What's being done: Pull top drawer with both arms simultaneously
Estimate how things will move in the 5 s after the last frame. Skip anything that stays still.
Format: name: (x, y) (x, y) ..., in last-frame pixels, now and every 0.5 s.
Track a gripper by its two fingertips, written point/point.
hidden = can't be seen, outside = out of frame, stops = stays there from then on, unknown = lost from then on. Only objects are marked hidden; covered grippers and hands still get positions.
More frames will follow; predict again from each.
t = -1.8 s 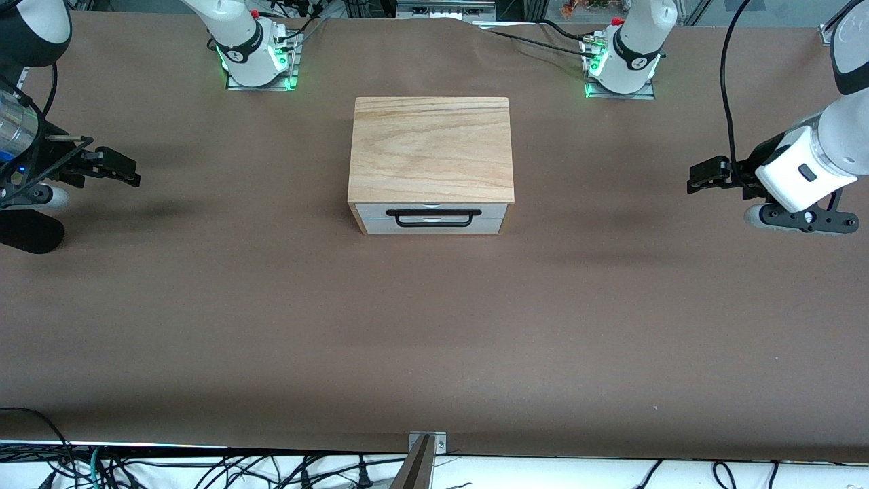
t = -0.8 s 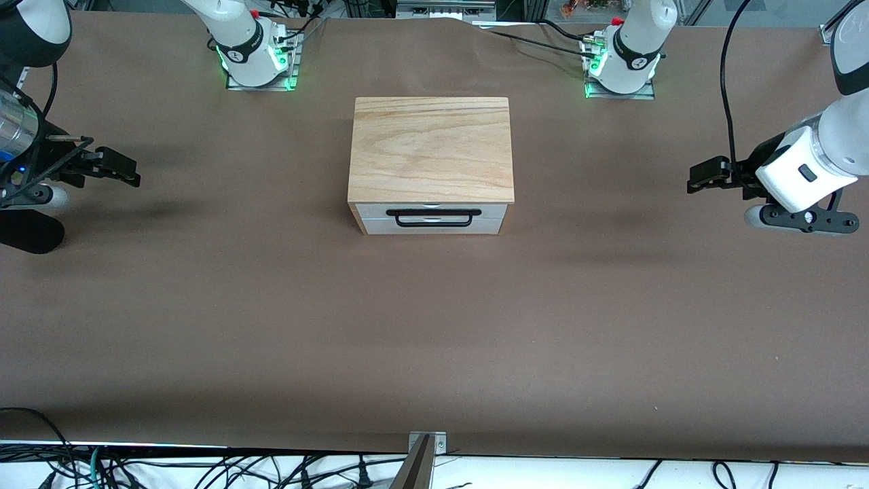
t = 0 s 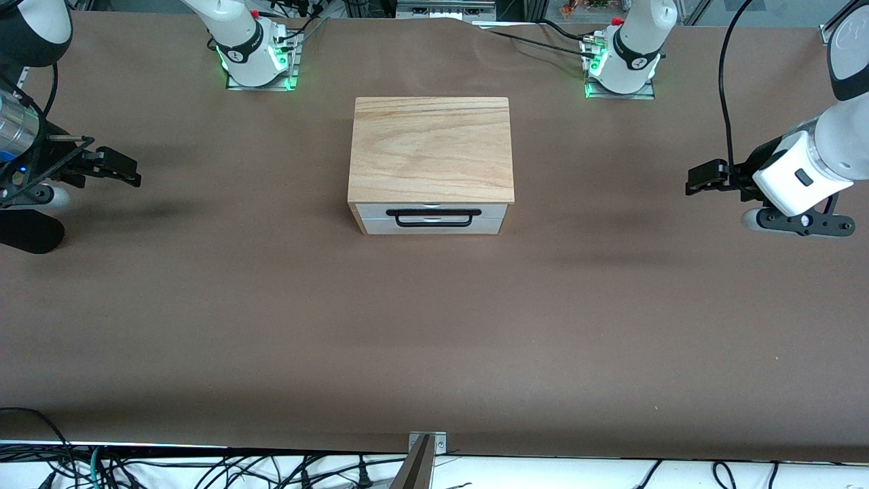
wooden drawer with white front and black handle: (432, 171) (432, 171) (432, 171) (432, 171) (432, 171) (432, 171) (432, 171) (432, 171) (432, 172) (432, 179) (432, 198)
robot's left gripper: (688, 189)/(739, 194) (648, 196)/(690, 204) (593, 208)/(622, 218) (552, 224)/(565, 242) (518, 224)/(521, 242) (485, 214)/(488, 230) (475, 215)/(478, 229) (463, 218)/(465, 224) (463, 219)/(464, 223) (462, 225)/(463, 228) (464, 252)/(465, 255)
robot's right gripper: (86, 183)/(136, 182) (111, 183)/(157, 180) (180, 196)/(212, 190) (292, 226)/(311, 220) (358, 235)/(366, 222) (394, 227)/(398, 212) (398, 227)/(400, 216) (409, 227)/(410, 219) (410, 225)/(410, 221) (408, 229)/(408, 225) (409, 258)/(409, 254)

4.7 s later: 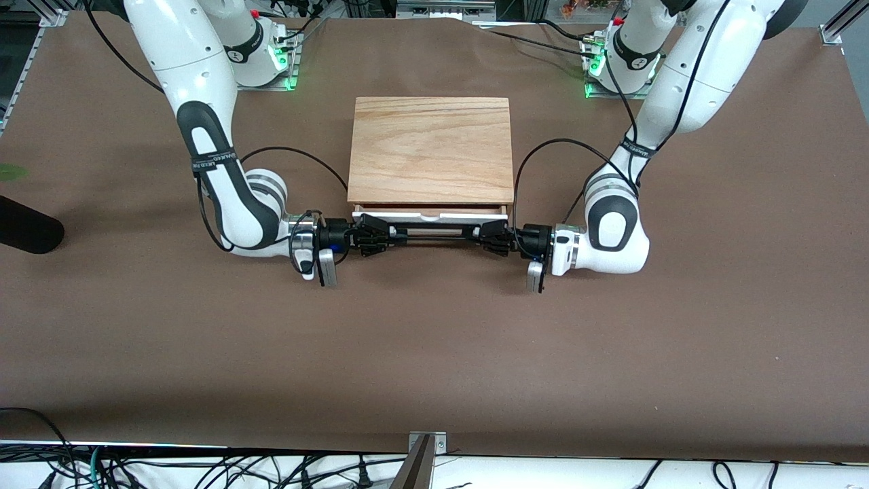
wooden drawer with white front and black handle: (432, 182) (432, 211) (433, 229) (433, 242) stops
robot's left gripper: (462, 233)/(463, 237) (465, 262)/(466, 265) (467, 280)/(468, 283) (466, 291)/(467, 294) (469, 296)/(471, 298) (481, 302)/(487, 311) (485, 305)/(493, 316) (531, 284)/(545, 301) (617, 266)/(647, 293) (680, 255)/(724, 285) (729, 224)/(786, 242)
robot's right gripper: (408, 238)/(408, 234) (410, 269)/(410, 265) (410, 288)/(411, 284) (408, 298)/(409, 294) (396, 311)/(399, 296) (393, 311)/(397, 293) (369, 310)/(380, 292) (303, 294)/(331, 272) (216, 288)/(252, 269) (126, 260)/(173, 247) (75, 224)/(125, 218)

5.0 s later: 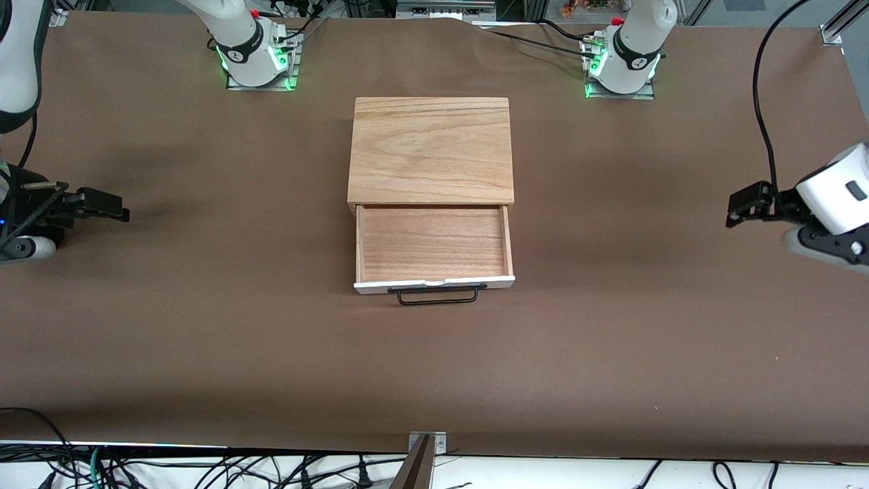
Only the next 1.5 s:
robot's left gripper: (729, 222)/(787, 240) (726, 178)/(783, 186) (706, 177)/(760, 185) (705, 177)/(759, 185)
robot's right gripper: (75, 223)/(125, 217) (85, 212)/(138, 209) (73, 180)/(124, 175) (58, 174)/(113, 170)

